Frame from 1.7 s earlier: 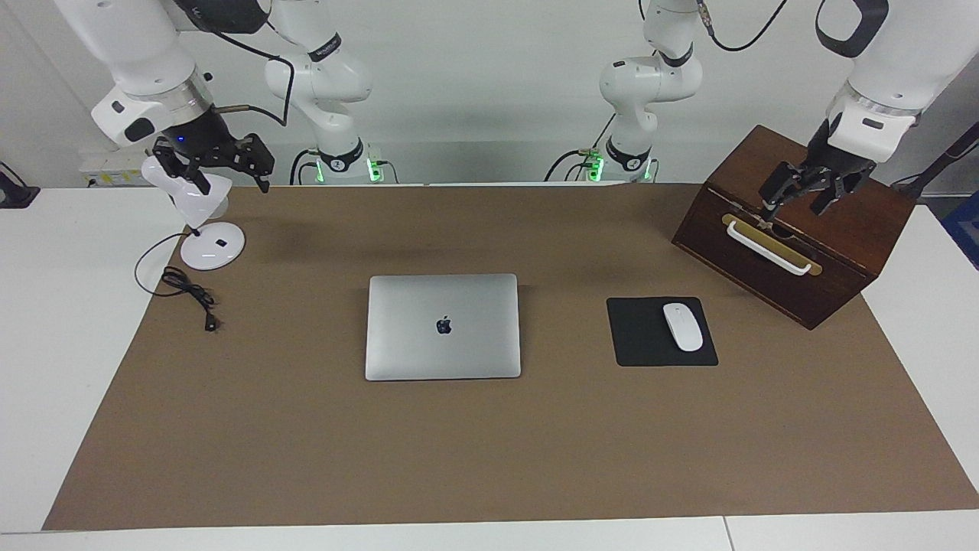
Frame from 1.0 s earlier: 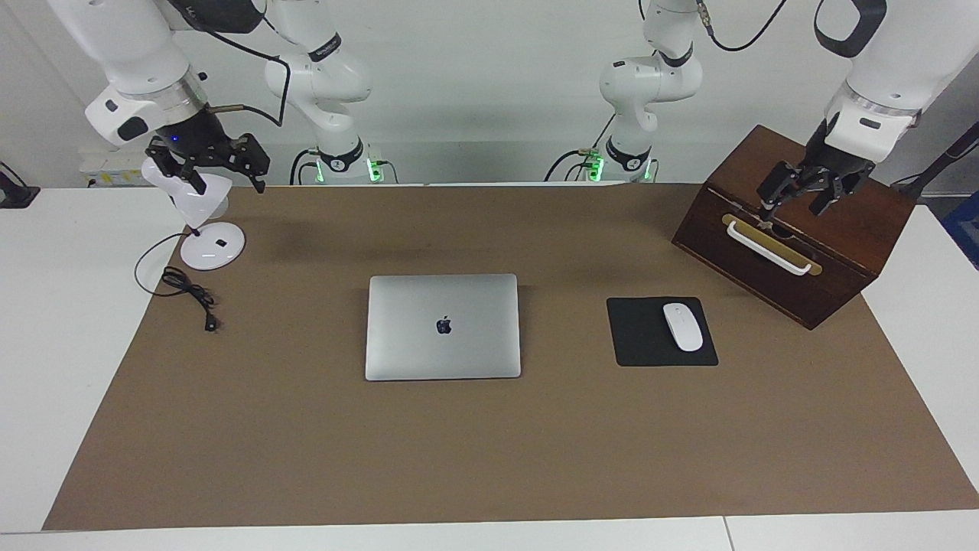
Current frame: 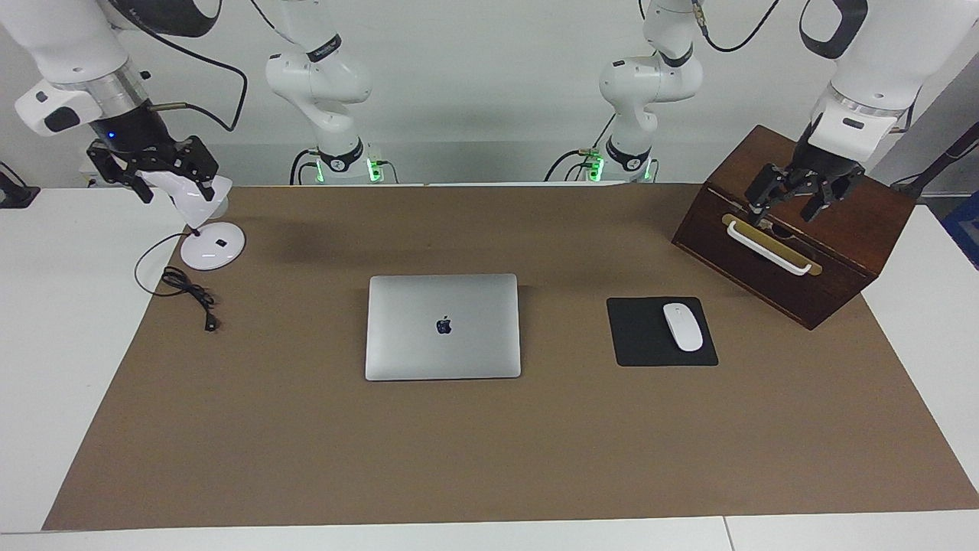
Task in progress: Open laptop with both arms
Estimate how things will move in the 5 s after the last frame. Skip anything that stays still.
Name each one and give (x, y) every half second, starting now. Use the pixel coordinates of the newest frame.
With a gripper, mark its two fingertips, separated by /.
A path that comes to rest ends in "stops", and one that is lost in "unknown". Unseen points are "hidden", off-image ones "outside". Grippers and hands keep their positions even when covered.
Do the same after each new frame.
robot's left gripper: (757, 220)/(806, 215) (756, 226)/(798, 222) (778, 229)/(780, 229) (764, 236)/(765, 236) (690, 255)/(691, 256) (643, 255)/(643, 256) (603, 260)/(603, 260) (570, 275)/(571, 275) (548, 274)/(548, 274) (535, 276)/(535, 276) (518, 281)/(518, 281)
robot's right gripper: (150, 199)/(208, 198) (143, 237)/(199, 237) (185, 281)/(228, 282) (255, 292)/(280, 302) (318, 279)/(336, 289) (349, 265)/(363, 277) (371, 260)/(383, 273) (401, 255)/(414, 269) (410, 259)/(423, 274) (410, 267)/(422, 282) (408, 271)/(421, 286)

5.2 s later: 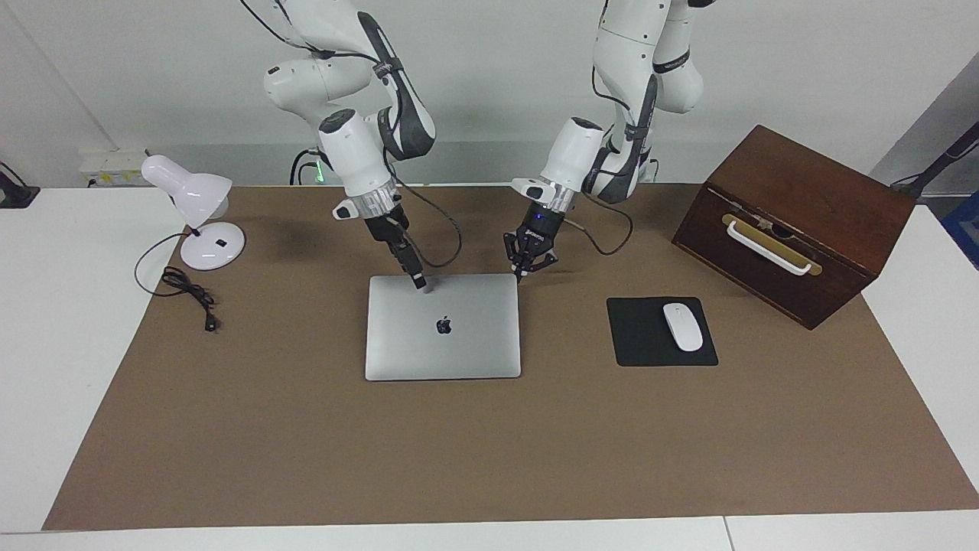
robot's right gripper: (408, 271)/(421, 287) (408, 272)/(420, 287) (406, 273)/(418, 288) (405, 274)/(417, 290) (406, 275)/(417, 291) (406, 275)/(417, 291) (404, 276)/(416, 292) (404, 282)/(414, 297) (400, 292)/(410, 304) (403, 302)/(411, 313) (391, 309)/(396, 318)

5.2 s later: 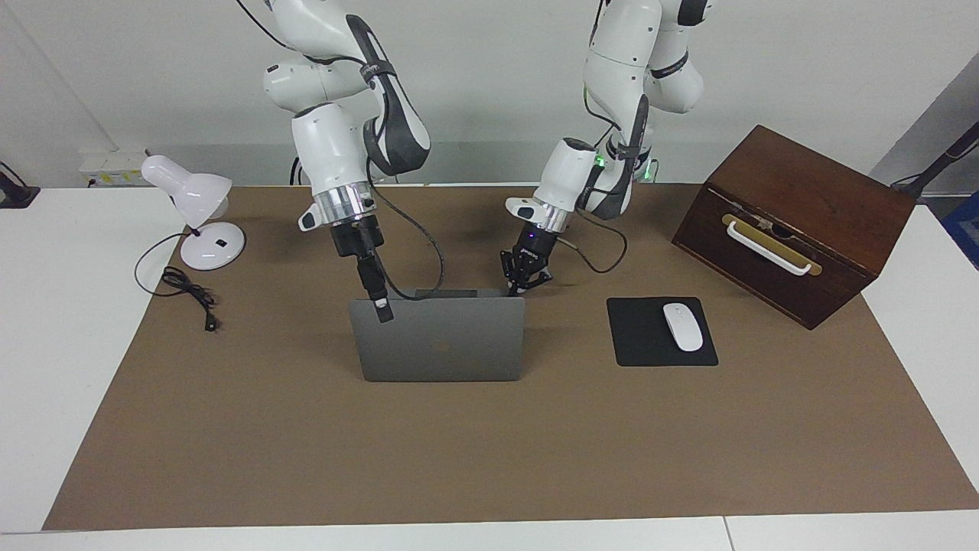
robot's left gripper: (512, 302)/(512, 302) (512, 302)/(512, 302) (512, 302)/(512, 302) (512, 302)/(512, 302) (512, 302)/(512, 302) (512, 302)/(512, 302) (512, 302)/(512, 302) (529, 289)/(530, 289) (577, 258)/(593, 265) (652, 237)/(702, 249) (739, 213)/(788, 216)
robot's right gripper: (384, 312)/(387, 320) (372, 318)/(373, 327) (362, 330)/(362, 339) (359, 343)/(359, 354) (348, 356)/(344, 369) (364, 350)/(363, 365) (358, 307)/(355, 321) (291, 314)/(297, 327) (221, 281)/(251, 286) (182, 200)/(231, 203) (211, 155)/(264, 155)

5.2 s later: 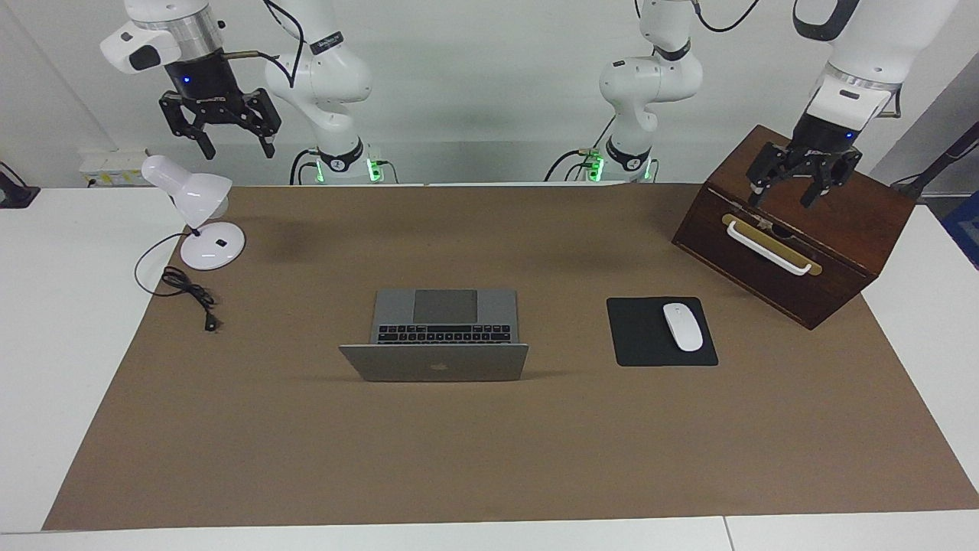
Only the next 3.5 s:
robot's right gripper: (213, 157)/(268, 156) (191, 184)/(249, 183) (182, 185)/(241, 184) (184, 189)/(242, 188) (184, 188)/(242, 187) (183, 192)/(241, 192) (199, 206)/(254, 206) (208, 210)/(261, 211)

